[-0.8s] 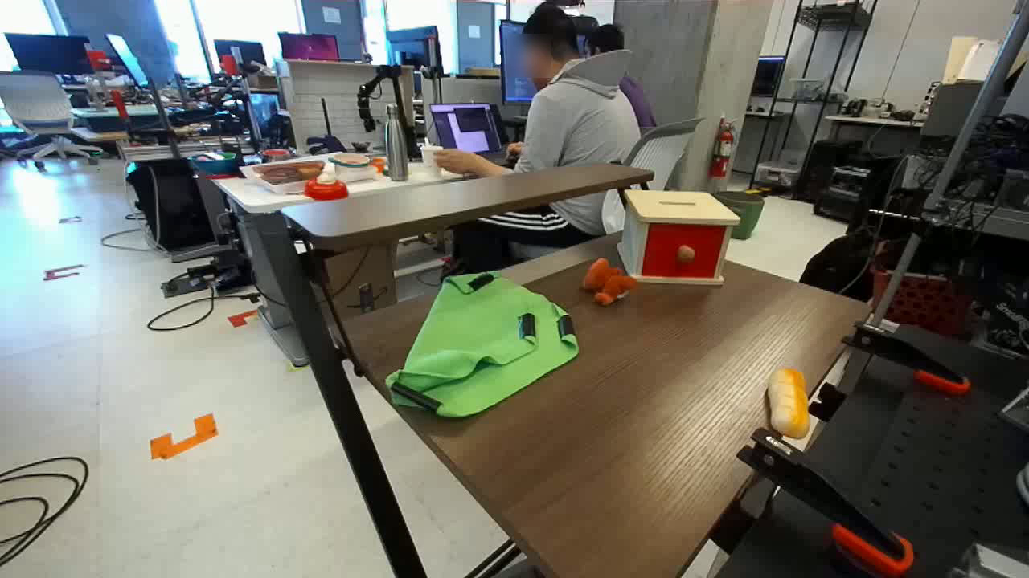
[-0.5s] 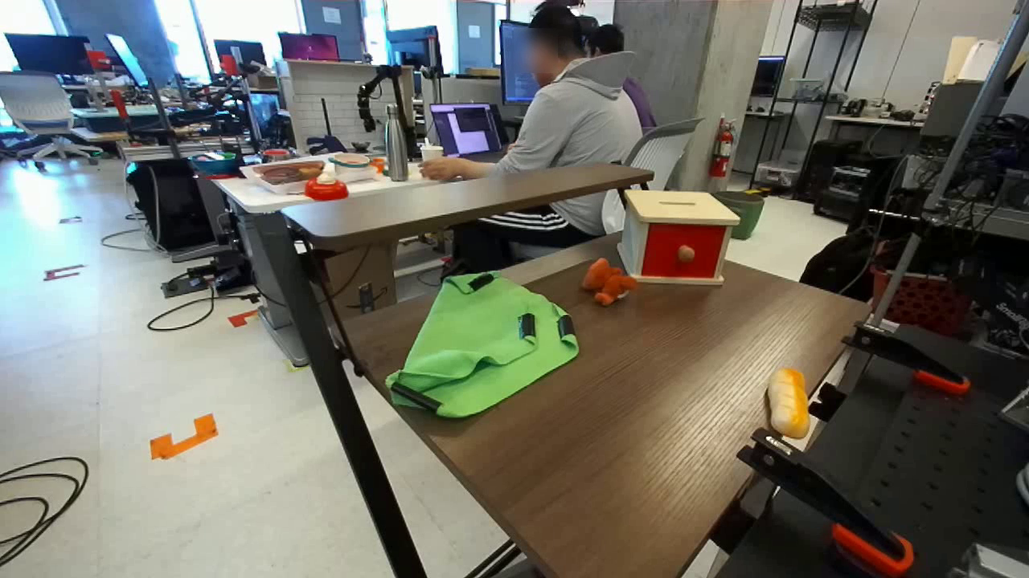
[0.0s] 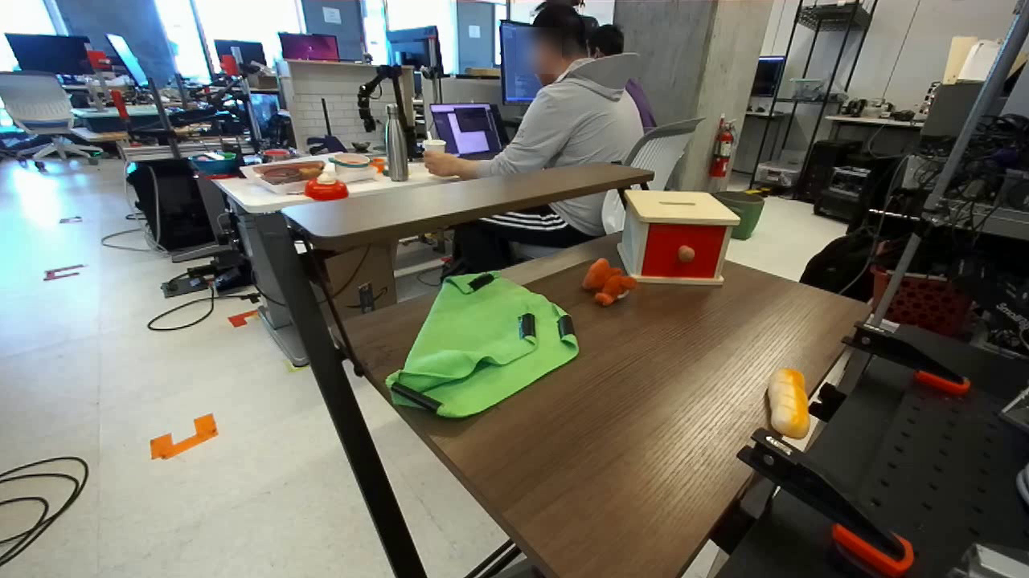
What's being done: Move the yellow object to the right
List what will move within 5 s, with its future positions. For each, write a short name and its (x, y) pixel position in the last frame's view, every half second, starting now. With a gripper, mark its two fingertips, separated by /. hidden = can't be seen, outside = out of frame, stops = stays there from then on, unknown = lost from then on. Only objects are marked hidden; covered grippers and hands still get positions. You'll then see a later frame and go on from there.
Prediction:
yellow bread roll: (788, 401) (788, 401) (788, 401) (788, 401) (788, 401) (788, 401) (788, 401) (787, 402) (780, 398) (784, 363) (816, 303)
gripper: outside (840, 118)/(729, 128) (846, 189)/(743, 201) (868, 253)/(772, 263) (865, 314)/(775, 324) (863, 355)/(777, 365) (844, 379)/(761, 393) (815, 391)/(752, 403) (784, 391)/(753, 396) (774, 357)/(744, 363) (827, 284)/(798, 292)

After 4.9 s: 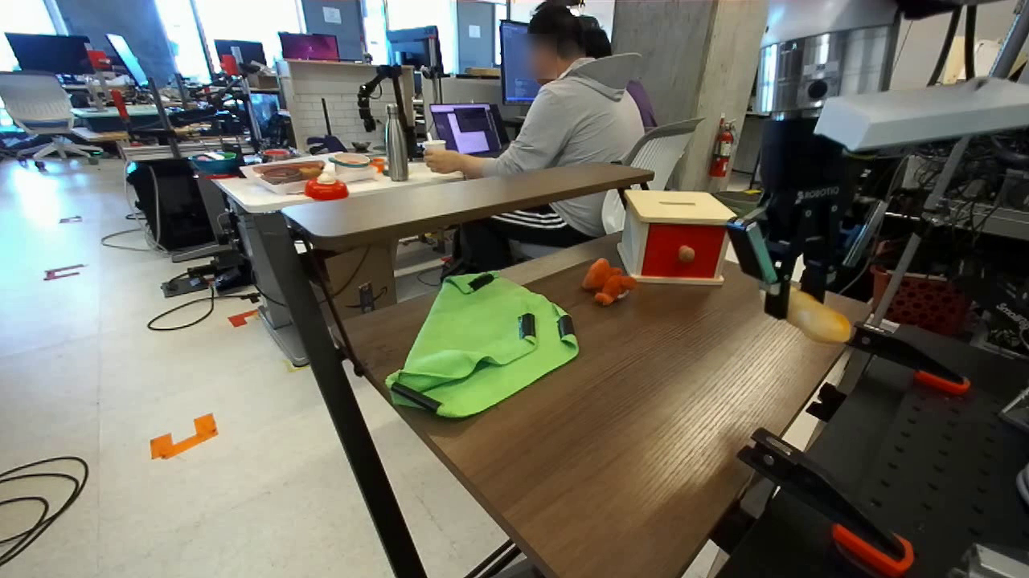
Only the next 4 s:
yellow bread roll: (812, 315) (826, 273) (840, 230) (831, 231) (807, 260) (792, 284) (810, 294) stops
gripper: (808, 306)/(778, 313) (847, 232)/(822, 241) (861, 202)/(837, 211) (814, 226)/(792, 232) (781, 271)/(762, 275) (790, 279)/(773, 283) (807, 289)/(790, 294) (820, 287)/(785, 298) (830, 272)/(787, 287)

